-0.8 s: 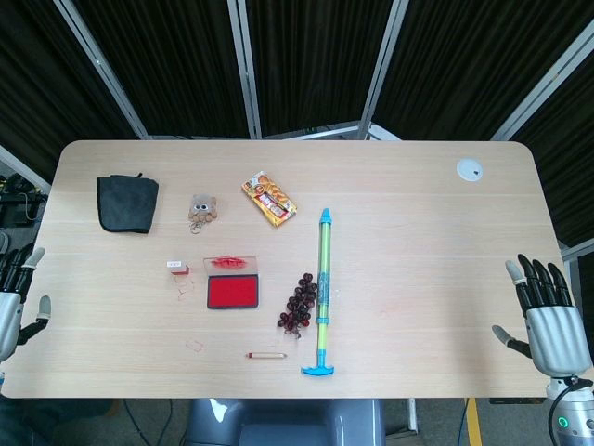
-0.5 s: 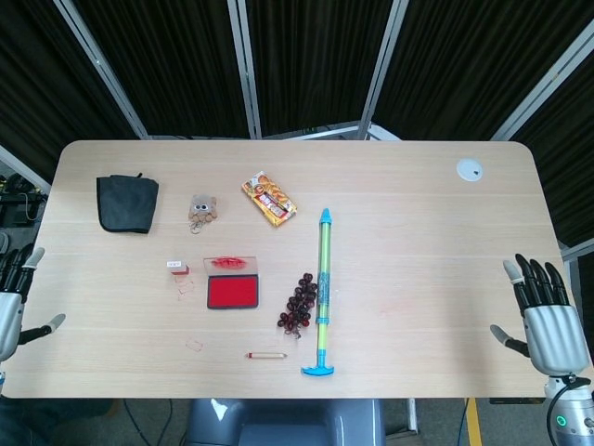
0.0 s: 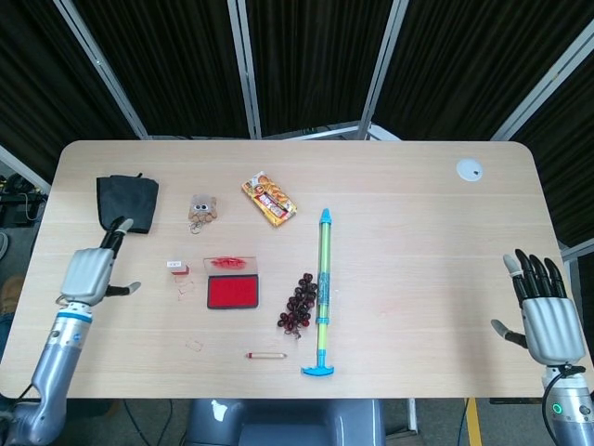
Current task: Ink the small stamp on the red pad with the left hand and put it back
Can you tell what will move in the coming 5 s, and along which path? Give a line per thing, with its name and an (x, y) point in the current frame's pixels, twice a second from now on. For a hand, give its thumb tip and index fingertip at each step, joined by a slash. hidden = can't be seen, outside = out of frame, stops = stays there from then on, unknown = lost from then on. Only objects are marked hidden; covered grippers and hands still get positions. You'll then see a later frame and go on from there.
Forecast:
small white and red stamp: (177, 268) (177, 268) (177, 268) (178, 268) (179, 266) (186, 271) (208, 283) (226, 288) (227, 290) (227, 288) (208, 279)
left robot hand: (138, 284)/(131, 221) (170, 269)/(170, 247) (175, 268)/(175, 250) (177, 269)/(177, 256) (180, 268)/(178, 258) (185, 273)/(183, 264) (205, 285)/(205, 275) (225, 290)/(226, 279) (226, 292)/(227, 281) (227, 290)/(227, 279) (207, 281)/(206, 271)
right robot hand: (494, 322)/(506, 256) (503, 321)/(518, 256) (504, 321)/(518, 256) (505, 321)/(518, 256) (505, 320)/(520, 255) (505, 320)/(521, 255) stops

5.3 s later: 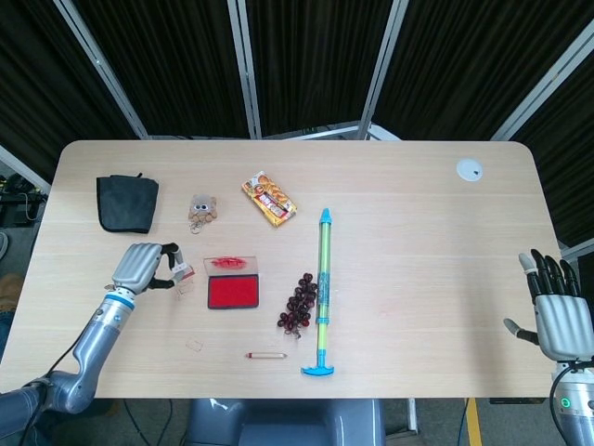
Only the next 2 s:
left robot hand: (182, 272)/(180, 263) (175, 277)/(173, 268) (173, 279)/(173, 260) (160, 286)/(157, 235) (116, 292)/(101, 226)

